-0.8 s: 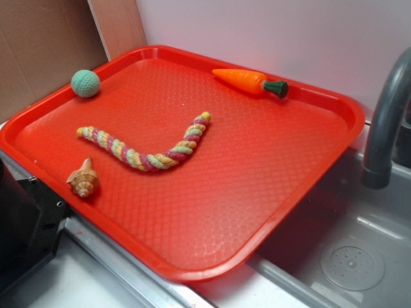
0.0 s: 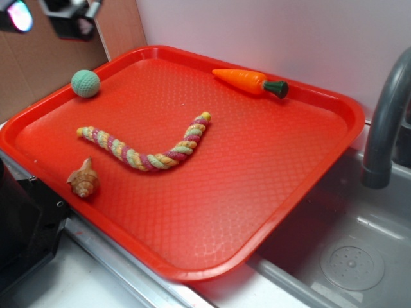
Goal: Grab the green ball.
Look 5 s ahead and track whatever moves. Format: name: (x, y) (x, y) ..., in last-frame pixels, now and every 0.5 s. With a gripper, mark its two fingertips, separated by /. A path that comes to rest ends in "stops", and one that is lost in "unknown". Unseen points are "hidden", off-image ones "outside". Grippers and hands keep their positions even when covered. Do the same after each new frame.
green ball: (85, 83) (85, 83) (85, 83) (86, 83) (86, 83) (87, 84) (83, 87) (78, 89) stops
robot's right gripper: (18, 22)/(66, 28) (55, 45)/(104, 29) (55, 46)/(103, 29) (75, 65)/(118, 51) (80, 72)/(119, 58) (79, 75)/(116, 63) (71, 83)/(109, 71) (59, 90)/(99, 79) (59, 91)/(99, 81) (76, 92)/(99, 87) (77, 92)/(92, 89)

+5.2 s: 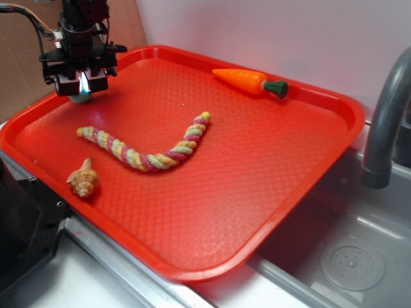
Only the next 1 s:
green ball: (79, 89) (91, 42) (107, 20)
robot's right gripper: (76, 89)/(90, 86) (80, 36)/(94, 31) (92, 14)/(106, 8)

